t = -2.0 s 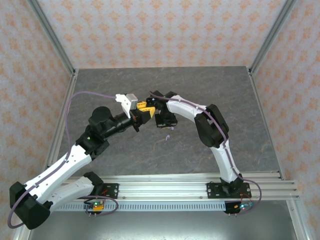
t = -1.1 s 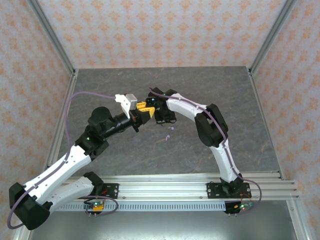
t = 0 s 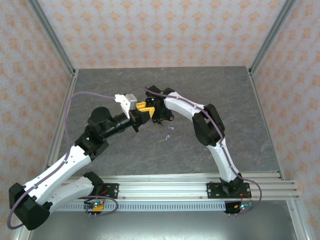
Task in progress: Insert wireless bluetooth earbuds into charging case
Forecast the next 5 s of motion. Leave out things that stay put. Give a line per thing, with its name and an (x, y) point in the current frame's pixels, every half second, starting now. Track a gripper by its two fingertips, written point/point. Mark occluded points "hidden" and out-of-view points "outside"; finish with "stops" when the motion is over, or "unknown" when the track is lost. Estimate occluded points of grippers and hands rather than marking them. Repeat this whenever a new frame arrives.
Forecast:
black earbud: (160, 124) (161, 124) (161, 124) (163, 123) (169, 119) (171, 109) (171, 99) (166, 93) (160, 95) (158, 98) hidden
right gripper: (157, 122)/(162, 121) (158, 123)/(162, 122) (159, 123)/(162, 122) (161, 123)/(164, 122) (167, 118)/(170, 118) (169, 107)/(171, 108) (169, 95)/(171, 97) (164, 89)/(166, 91) (157, 91)/(159, 93) (154, 94)/(156, 96) (153, 96)/(155, 98)

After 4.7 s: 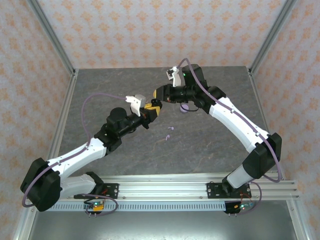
black charging case: (157, 104) (157, 104) (157, 104) (157, 104) (160, 108) (163, 110) (164, 110) (163, 110) (162, 108) (162, 102) (163, 94)
black earbud: (157, 100) hidden hidden (155, 102) (159, 105) (162, 107) (163, 108) hidden hidden hidden hidden
left gripper: (152, 104)/(160, 107) (152, 103)/(160, 106) (152, 103)/(160, 106) (152, 104)/(160, 107) (155, 107)/(162, 112) (158, 109)/(165, 115) (159, 109)/(166, 115) (159, 109)/(165, 115) (157, 106)/(164, 111) (159, 100)/(164, 105) (163, 92)/(166, 96)
right gripper: (154, 95)/(155, 97) (153, 97)/(155, 98) (153, 97)/(155, 100) (155, 97)/(157, 100) (160, 93)/(161, 96) (161, 97)/(162, 99) (160, 101)/(162, 103) (159, 101)/(161, 104) (163, 101)/(165, 103) (175, 102)/(177, 104) (193, 111)/(194, 113)

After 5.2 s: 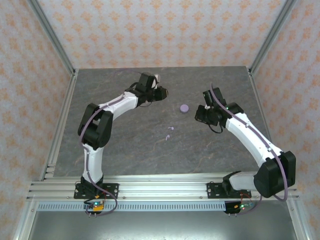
purple charging case: (185, 109) (185, 109) (185, 109) (185, 109) (185, 109) (185, 109) (185, 109) (184, 109) (179, 111) (171, 116) (171, 116)
left gripper: (165, 91)/(166, 95) (166, 89)/(167, 94) (166, 89)/(167, 94) (166, 88)/(167, 95) (159, 96)/(159, 103) (150, 105)/(150, 112) (148, 107)/(148, 114) (147, 108)/(147, 115) (147, 108)/(147, 115) (148, 109)/(148, 116) (156, 108)/(155, 115)
right gripper: (195, 118)/(197, 119) (195, 121)/(197, 122) (195, 121)/(197, 122) (195, 120)/(197, 122) (188, 115)/(193, 116) (180, 108)/(188, 109) (178, 107)/(189, 107) (179, 108)/(188, 108) (175, 111)/(184, 110) (167, 115)/(177, 113) (171, 114)/(181, 115)

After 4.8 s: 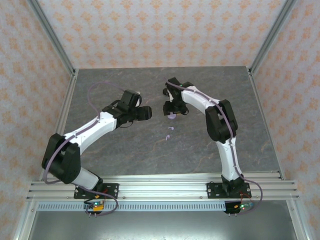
left gripper: (150, 109)/(150, 116) (163, 106)/(162, 113) (168, 106)/(165, 112) (171, 107)/(166, 113) (172, 108)/(165, 114) (172, 109)/(166, 114) (172, 109)/(166, 115) (170, 110)/(163, 116) (168, 110)/(161, 116) (169, 111)/(162, 116) (170, 112)/(163, 117)
right gripper: (167, 115)/(178, 113) (175, 113)/(184, 116) (175, 113)/(181, 116) (175, 113)/(179, 117) stops

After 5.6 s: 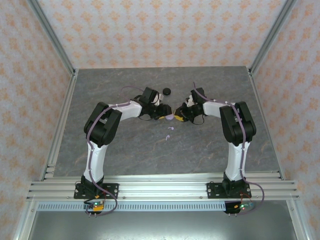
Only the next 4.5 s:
purple charging case: (170, 116) (169, 116) (169, 116) (169, 116) (169, 116) (169, 115) (167, 113) (165, 107) (165, 95) (169, 96)
left gripper: (172, 113)/(165, 117) (172, 113)/(165, 117) (171, 113)/(165, 117) (171, 113)/(165, 117) (170, 113)/(165, 116) (170, 112)/(165, 116) (168, 109)/(164, 114) (166, 103)/(163, 107) (166, 93)/(164, 94) (171, 95)/(167, 92)
right gripper: (174, 115)/(178, 119) (173, 114)/(177, 119) (173, 114)/(176, 118) (173, 113)/(176, 118) (173, 113)/(176, 118) (173, 113)/(177, 117) (176, 108)/(180, 112) (178, 101)/(182, 106) (178, 93)/(179, 96) (172, 95)/(174, 97)

